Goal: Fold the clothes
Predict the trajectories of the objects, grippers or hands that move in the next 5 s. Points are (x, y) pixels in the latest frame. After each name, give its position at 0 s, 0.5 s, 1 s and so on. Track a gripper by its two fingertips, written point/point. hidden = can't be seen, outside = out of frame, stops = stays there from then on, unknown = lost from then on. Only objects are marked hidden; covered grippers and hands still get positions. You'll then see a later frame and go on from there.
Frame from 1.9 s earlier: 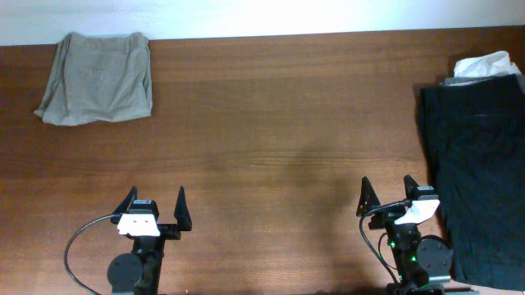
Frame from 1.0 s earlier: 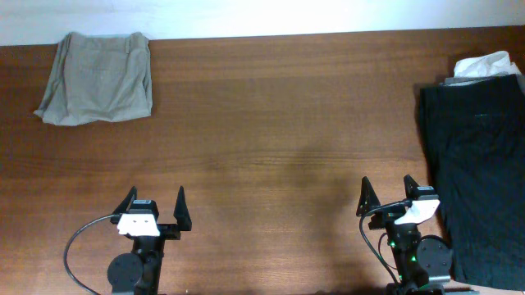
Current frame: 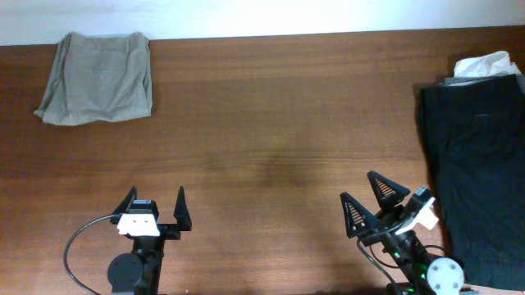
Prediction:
black shorts: (484, 180) (484, 180) (484, 180) (484, 180) (484, 180) (484, 180) (484, 180) (485, 179) (486, 175) (487, 172) (397, 160)
robot's right gripper: (346, 194)/(371, 173) (385, 110)/(433, 110) (396, 81)/(442, 76) (401, 102)/(438, 95) (411, 98)/(449, 96) (412, 101)/(447, 100) (419, 104)/(442, 103) (424, 105)/(436, 104) (431, 103)/(432, 103) (464, 73)/(464, 73) (361, 58)/(362, 58)

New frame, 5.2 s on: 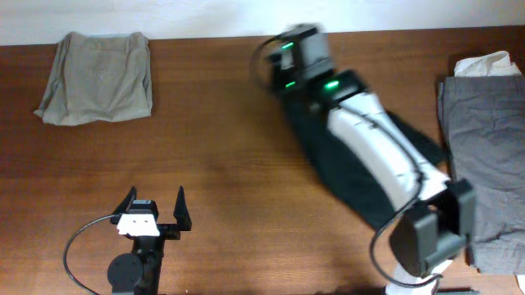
black shorts: (361, 156) (292, 157) (271, 166) (271, 166) (271, 166) (271, 166) (271, 166) (271, 166) (270, 167) stops
robot's left gripper: (136, 189)/(180, 188) (136, 189)/(180, 188) (136, 189)/(180, 188) (136, 189)/(180, 188) (143, 178)/(189, 186) (175, 140)/(211, 149) (194, 155)/(200, 155) (192, 173)/(192, 173) (191, 178)/(191, 178) (191, 194)/(191, 194) (185, 189)/(185, 189)
robot's right gripper: (278, 73)/(278, 73) (196, 141)/(196, 141) (208, 138)/(234, 130) (309, 139)/(334, 140) (306, 146)/(335, 147) (306, 147)/(336, 148) (324, 161)/(324, 161) (325, 178)/(325, 178) (340, 176)/(340, 176) (343, 163)/(343, 163) (353, 166)/(353, 166)

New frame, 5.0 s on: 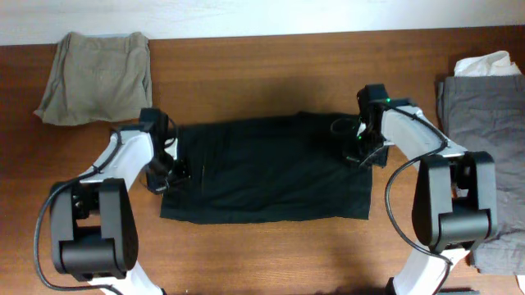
black shorts: (267, 170) (267, 170) (267, 170) (269, 171) (276, 171) (236, 166) (255, 157) (270, 158) (284, 160) (299, 161) (300, 160)
robot's left gripper: (185, 189)/(185, 189) (148, 167)/(177, 160) (138, 160)/(169, 151) (157, 174)/(181, 165) (191, 175)/(192, 175) (151, 154)/(151, 154) (201, 135)/(201, 135) (265, 129)/(265, 129) (289, 134)/(290, 134) (293, 142)/(295, 142) (280, 140)/(317, 147)
robot's right gripper: (353, 166)/(353, 166) (347, 132)/(386, 143) (346, 128)/(384, 137) (346, 128)/(384, 136) (346, 129)/(385, 138) (341, 136)/(377, 144) (325, 159)/(356, 168) (322, 162)/(343, 168) (325, 159)/(356, 166) (351, 129)/(387, 139) (353, 131)/(390, 142)

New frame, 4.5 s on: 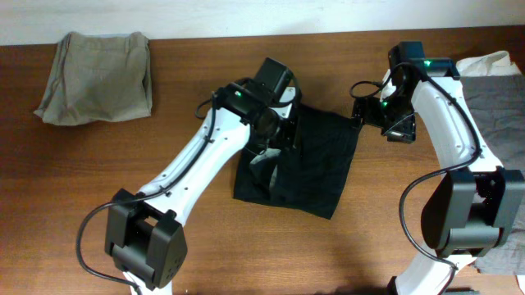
black shorts: (299, 161) (300, 160) (301, 160) (301, 160) (301, 160) (300, 161) (301, 161) (304, 162) (304, 162) (306, 162) (315, 164)
robot's left gripper: (293, 142)/(295, 142) (280, 140)/(317, 147) (262, 151)/(269, 152) (293, 185)/(294, 185) (277, 192)/(278, 192) (277, 133)/(282, 135) (270, 133)/(274, 135) (245, 131)/(257, 135) (230, 144)/(261, 151) (250, 153)/(276, 156) (286, 164)/(287, 165)
robot's right gripper: (351, 129)/(387, 139) (353, 131)/(390, 142) (332, 134)/(339, 135) (328, 140)/(328, 140) (354, 135)/(354, 135) (320, 156)/(320, 156) (321, 205)/(321, 205) (342, 195)/(343, 195) (341, 168)/(381, 177) (342, 171)/(382, 179) (343, 175)/(384, 182)

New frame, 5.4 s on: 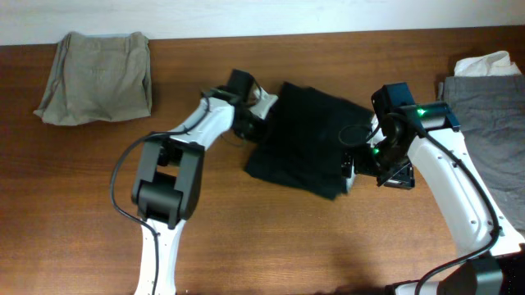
black shorts: (308, 140) (237, 75) (162, 64) (142, 61) (131, 58) (123, 59) (120, 64) (117, 70) stops
robot's left gripper: (279, 140)/(280, 140) (211, 76)/(211, 76) (144, 56)/(144, 56) (123, 51)/(123, 52) (111, 42)/(112, 42) (90, 49)/(90, 49) (83, 51)/(86, 51) (58, 53)/(80, 54) (96, 44)/(96, 44) (107, 77)/(107, 77) (122, 40)/(123, 40)
robot's right gripper: (343, 176)/(384, 184) (344, 178)/(385, 185) (345, 181)/(386, 188) (347, 183)/(388, 190) (348, 183)/(390, 189) (349, 187)/(392, 194) stops

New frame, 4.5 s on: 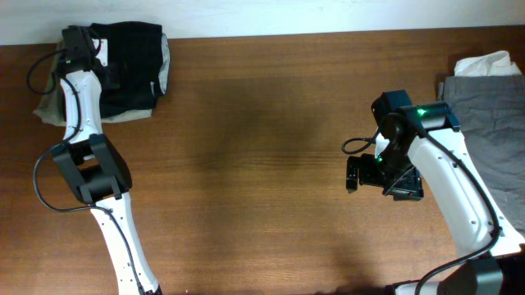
robot's left gripper: (107, 77)/(107, 77) (122, 40)/(123, 40) (140, 66)/(164, 67) (104, 51)/(149, 52) (123, 109)/(173, 117) (148, 188)/(196, 210) (150, 192)/(198, 214) stops
robot's right gripper: (351, 192)/(394, 198) (350, 190)/(393, 197) (350, 191)/(393, 197) (351, 171)/(395, 178) (370, 209)/(417, 208) (372, 198)/(419, 199) (365, 189)/(412, 192) (354, 184)/(398, 187) (376, 169)/(419, 174) (383, 172)/(424, 173) (380, 170)/(421, 169)

